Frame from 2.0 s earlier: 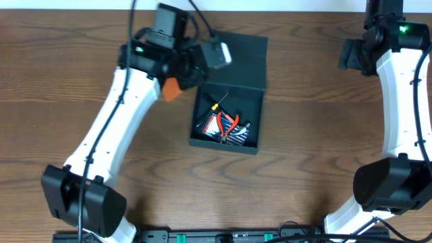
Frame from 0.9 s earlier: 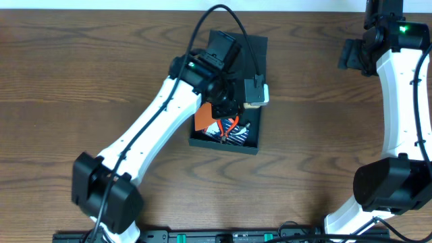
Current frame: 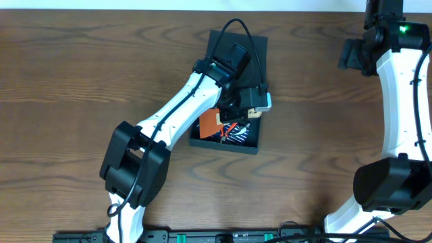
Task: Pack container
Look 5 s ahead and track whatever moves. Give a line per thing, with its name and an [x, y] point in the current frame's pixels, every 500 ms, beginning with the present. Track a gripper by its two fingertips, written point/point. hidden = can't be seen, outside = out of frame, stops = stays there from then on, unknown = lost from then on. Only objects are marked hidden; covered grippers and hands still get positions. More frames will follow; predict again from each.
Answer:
orange scraper with wooden handle: [229, 118] [232, 114] [228, 118] [226, 121] [223, 125] stops
robot's left gripper: [244, 114]/[244, 116] [246, 108]/[246, 110] [240, 113]/[240, 114] [234, 108]/[236, 116] [233, 100]/[238, 117] [241, 74]/[249, 92] [211, 11]/[232, 28] [144, 20]/[183, 37] [126, 31]/[167, 44] [97, 69]/[137, 61] [102, 89]/[138, 78]
robot's right gripper: [352, 62]/[391, 70] [352, 62]/[391, 70] [352, 62]/[391, 70] [352, 62]/[391, 70] [352, 62]/[391, 70] [352, 62]/[391, 70] [352, 62]/[391, 70] [352, 62]/[391, 70] [337, 61]/[376, 68] [292, 58]/[329, 53] [283, 74]/[295, 71]

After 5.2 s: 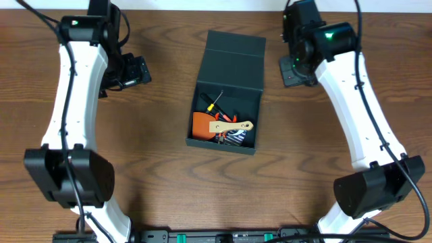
robot's left gripper: [109, 93]/[141, 83] [126, 79]/[126, 79] [147, 87]/[148, 87] [175, 92]/[175, 91] [180, 91]/[180, 91] [186, 74]/[186, 74] [187, 77]/[187, 76] [187, 76]/[187, 76] [190, 80]/[190, 80] stops
robot's right gripper: [300, 75]/[300, 75] [302, 93]/[302, 93] [296, 96]/[296, 96] [298, 89]/[298, 89] [284, 95]/[284, 95] [281, 92]/[281, 92] [289, 84]/[289, 84] [287, 84]/[287, 84] [277, 83]/[277, 83] [273, 89]/[273, 89] [265, 88]/[265, 88]

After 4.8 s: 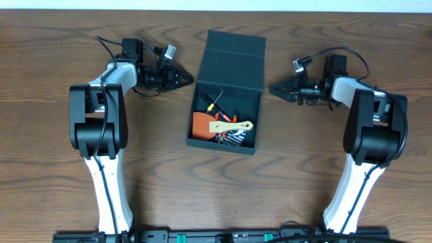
dark box with hinged lid: [227, 92] [227, 92] [226, 92] [224, 90] [224, 90] [224, 90] [223, 89] [221, 83] [222, 76] [222, 73] [225, 73]
robot's left gripper: [192, 80]/[192, 80] [192, 79]/[192, 79] [192, 77]/[192, 77] [192, 76]/[192, 76] [192, 76]/[192, 76] [192, 76]/[192, 76] [193, 75]/[193, 75] [194, 73]/[194, 73] [195, 66]/[195, 66] [196, 65]/[196, 65] [195, 56]/[195, 56]
robot's right gripper: [269, 88]/[269, 88] [263, 85]/[263, 85] [263, 80]/[263, 80] [260, 80]/[260, 80] [261, 83]/[261, 83] [251, 81]/[251, 81] [250, 76]/[250, 76] [250, 75]/[250, 75] [251, 75]/[251, 75] [256, 73]/[256, 73] [257, 70]/[257, 70]

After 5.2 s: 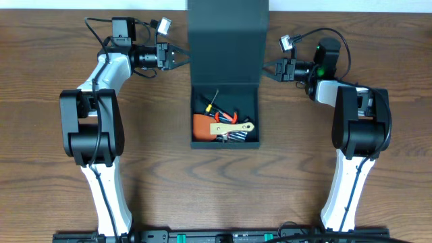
dark box with hinged lid: [226, 73] [226, 104] [226, 116] stops
robot's left gripper: [195, 56]/[195, 56] [197, 58]/[197, 58] [195, 50]/[195, 50] [166, 64]/[167, 64] [157, 89]/[158, 89] [188, 94]/[188, 94] [209, 105]/[210, 105] [213, 110]/[214, 110] [213, 112]/[214, 112] [204, 101]/[224, 105] [154, 62]/[185, 61]
robot's right gripper: [258, 69]/[258, 69] [259, 69]/[259, 69] [270, 50]/[270, 50] [282, 4]/[282, 4] outside outside outside outside outside outside outside

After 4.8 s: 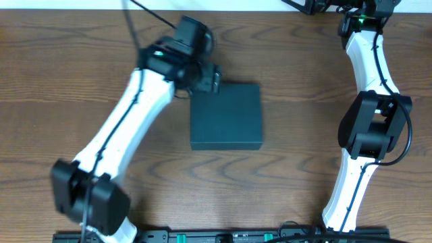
robot's left gripper: [186, 76]/[214, 78] [116, 59]/[152, 52] stops
robot's right gripper: outside outside/[268, 0] outside/[267, 1] outside/[267, 1] outside [322, 2]/outside outside [299, 31]/[337, 18] [314, 89]/[364, 71] [311, 116]/[358, 105] [308, 128]/[351, 121]

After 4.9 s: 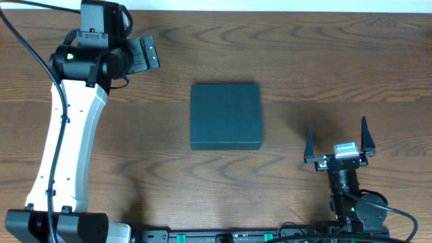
robot's left gripper: [114, 61]/[151, 53] [114, 61]/[151, 53] [114, 60]/[151, 53] [114, 61]/[151, 53] [114, 61]/[151, 53] [114, 61]/[151, 53] [111, 56]/[148, 48] [51, 17]/outside outside/[49, 57] [50, 129]/[81, 104] [72, 149]/[94, 126]
robot's right gripper: [309, 127]/[353, 120] [308, 130]/[349, 126] [309, 131]/[348, 129] [306, 136]/[343, 134] stops

